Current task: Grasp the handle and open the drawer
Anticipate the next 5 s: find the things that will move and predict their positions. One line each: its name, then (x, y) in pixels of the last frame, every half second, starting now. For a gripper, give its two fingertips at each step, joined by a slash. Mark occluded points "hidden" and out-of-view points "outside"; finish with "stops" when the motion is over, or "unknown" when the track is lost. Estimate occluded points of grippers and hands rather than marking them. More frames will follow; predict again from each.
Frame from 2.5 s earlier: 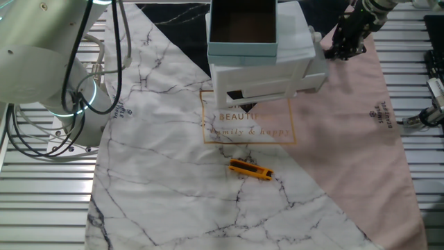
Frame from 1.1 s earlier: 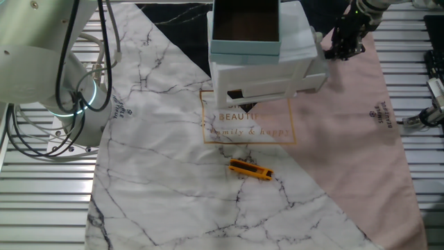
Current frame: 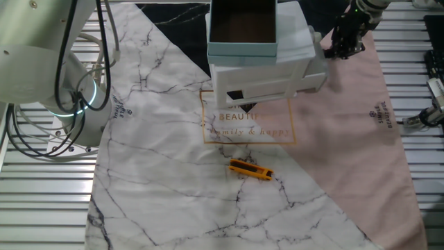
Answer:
white drawer with black knob: (277, 62) (278, 61) (279, 61) (282, 61) (284, 60) (285, 60) (286, 60) (288, 59) (291, 59) stops
gripper: (331, 56)/(333, 61) (332, 55)/(334, 60) (333, 55)/(335, 60) (336, 53)/(338, 58) (336, 54)/(338, 58) (339, 53)/(341, 57) (339, 53)/(341, 58) (343, 52)/(345, 56) stops

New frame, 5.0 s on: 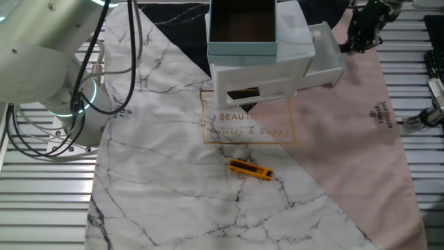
gripper: (346, 51)/(348, 55) (348, 50)/(350, 55) (348, 50)/(350, 55) (348, 50)/(350, 55) (349, 51)/(351, 55) (350, 50)/(352, 55) (352, 49)/(354, 54) stops

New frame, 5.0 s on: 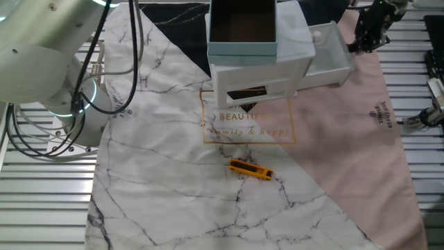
gripper: (354, 50)/(356, 55) (357, 49)/(359, 54) (355, 50)/(358, 54) (357, 49)/(359, 54) (356, 49)/(358, 54) (357, 49)/(359, 54) (357, 49)/(359, 54) (355, 48)/(360, 56) (355, 44)/(363, 58) (355, 38)/(366, 59) (349, 36)/(360, 57)

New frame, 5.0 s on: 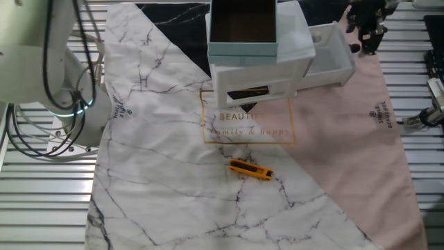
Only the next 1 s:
gripper: (347, 35)/(358, 57) (339, 39)/(350, 60) (335, 44)/(343, 61)

